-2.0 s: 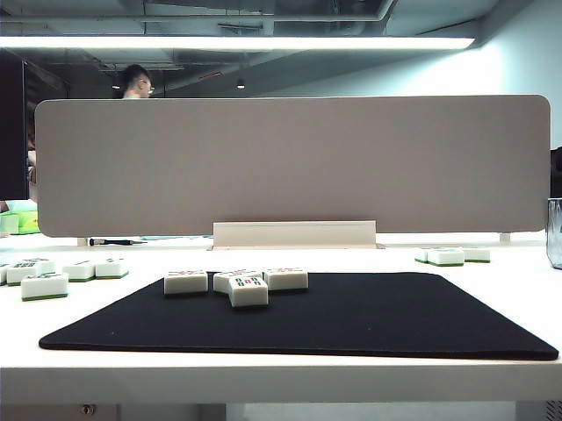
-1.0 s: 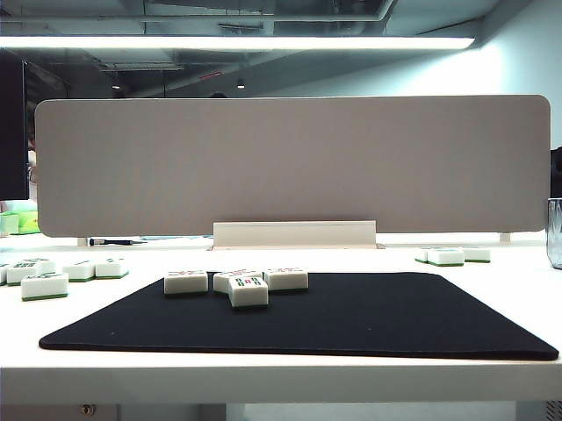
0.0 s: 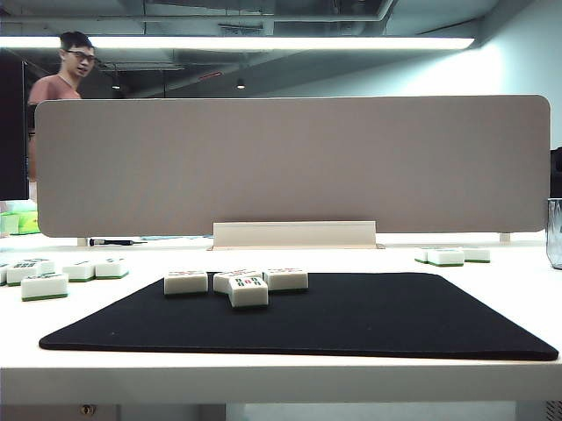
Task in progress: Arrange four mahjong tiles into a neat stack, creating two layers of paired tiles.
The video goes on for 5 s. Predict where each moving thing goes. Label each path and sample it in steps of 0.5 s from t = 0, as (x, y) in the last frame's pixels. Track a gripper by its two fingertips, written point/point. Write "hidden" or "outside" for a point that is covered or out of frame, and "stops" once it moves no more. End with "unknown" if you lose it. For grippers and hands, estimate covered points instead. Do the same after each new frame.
robot's left gripper: outside outside outside outside (49, 39)/(53, 36) (161, 81)/(165, 79) (206, 132)/(209, 130) (218, 153)/(222, 152) (234, 194)/(247, 194) (245, 247)/(253, 256) (250, 277)/(258, 289)

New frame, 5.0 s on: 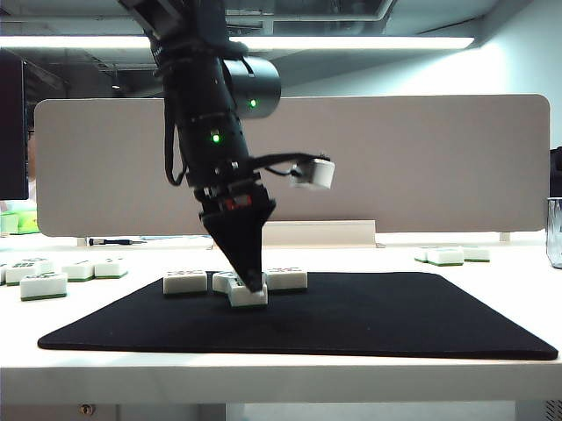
white and green mahjong tile: (248, 292) (253, 293) (295, 289) (289, 297) stops
white and green mahjong tile: (185, 283) (185, 283) (185, 283) (185, 283) (185, 283) (185, 283) (185, 283) (181, 275) (180, 274) (208, 248) (231, 258)
robot's left gripper: (250, 273)/(258, 284) (251, 292)/(256, 302) (297, 286)/(300, 296) (296, 261)/(300, 269) (206, 218)/(224, 224) (164, 228)/(222, 221) (149, 288)/(214, 282) (154, 291)/(201, 289) (165, 271)/(198, 270) (201, 243)/(212, 242) (235, 253)/(231, 254)

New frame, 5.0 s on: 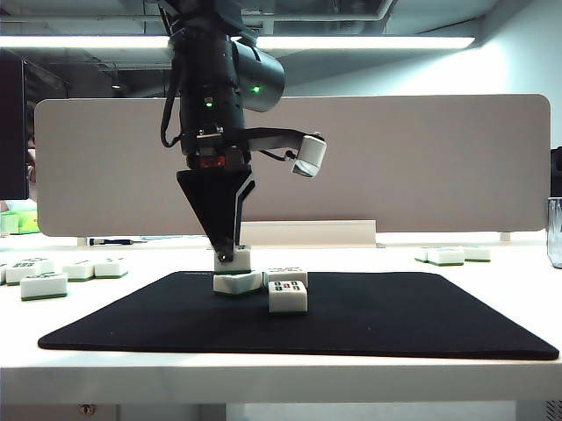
white and green mahjong tile: (287, 298) (288, 298) (302, 298) stops
white and green mahjong tile: (233, 260) (243, 294) (263, 296) stops
robot's left gripper: (236, 254)/(231, 256) (249, 287)/(244, 290) (265, 288)/(260, 291) (266, 295)/(264, 299) (254, 240)/(262, 245) (222, 232)/(255, 238) (226, 270)/(255, 276) (216, 271)/(250, 271) (217, 273)/(247, 272) (236, 250)/(252, 246) (217, 244)/(258, 242)

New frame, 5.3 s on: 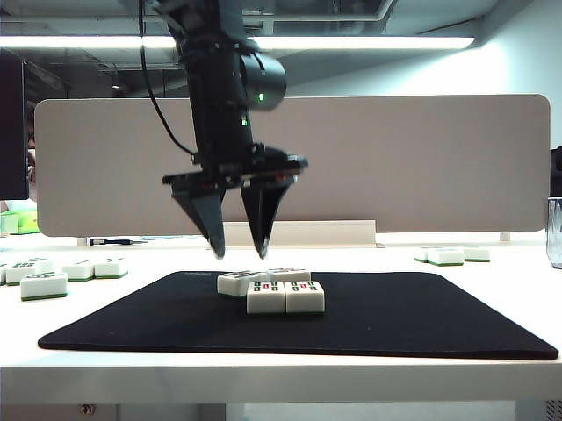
white and green mahjong tile: (242, 284) (239, 283) (235, 263) (264, 248) (300, 253) (304, 263) (300, 273) (297, 274) stops
white and green mahjong tile: (287, 280) (287, 280) (287, 280) (287, 280) (287, 280) (287, 280) (287, 280) (287, 280) (287, 280) (287, 280) (273, 278)
robot's left gripper: (225, 252)/(264, 251) (229, 281)/(253, 282) (227, 260)/(253, 260) (273, 248)/(307, 244) (284, 248)/(319, 244) (286, 261)/(323, 257) (280, 269)/(317, 266) (278, 269)/(316, 267) (278, 245)/(342, 235) (249, 222)/(286, 228) (271, 250)/(299, 260)

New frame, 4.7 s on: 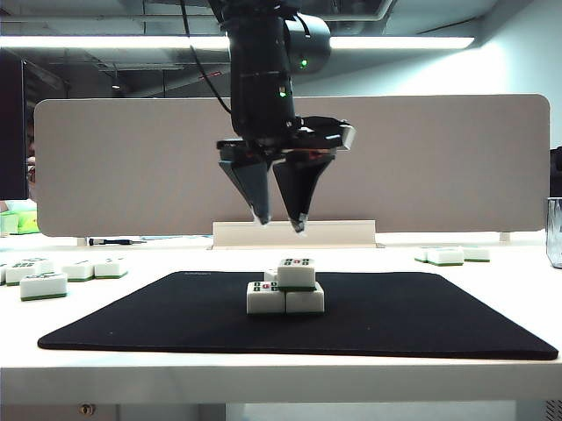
white and green mahjong tile: (287, 280) (267, 278) (246, 275) (201, 277) (201, 278) (201, 278) (201, 278) (204, 250) (196, 215) (220, 217) (247, 254)
robot's left gripper: (265, 220)/(297, 227) (276, 259)/(301, 267) (240, 272)/(259, 274) (192, 276)/(215, 275) (179, 238)/(225, 236) (185, 233)/(205, 236) (211, 247)/(212, 248) (210, 278)/(210, 280) (220, 192)/(224, 185) (225, 217)/(226, 215) (259, 254)/(256, 257)

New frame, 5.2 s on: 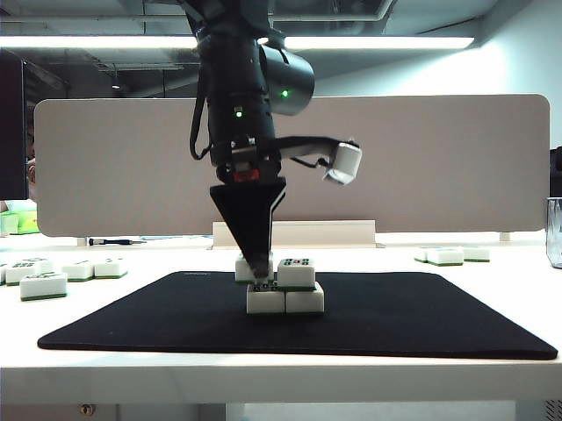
white and green mahjong tile: (296, 275) (305, 275) stops
white and green mahjong tile: (255, 268) (266, 275) (269, 276) (260, 276) stops
robot's left gripper: (267, 266)/(264, 269) (278, 273)/(277, 275) (278, 274)/(279, 277) (268, 275)/(268, 278) (268, 275)/(268, 278) (268, 275)/(269, 277) (264, 276)/(270, 280) (240, 199)/(251, 197) (185, 73)/(186, 73) outside (160, 3)/(161, 3)

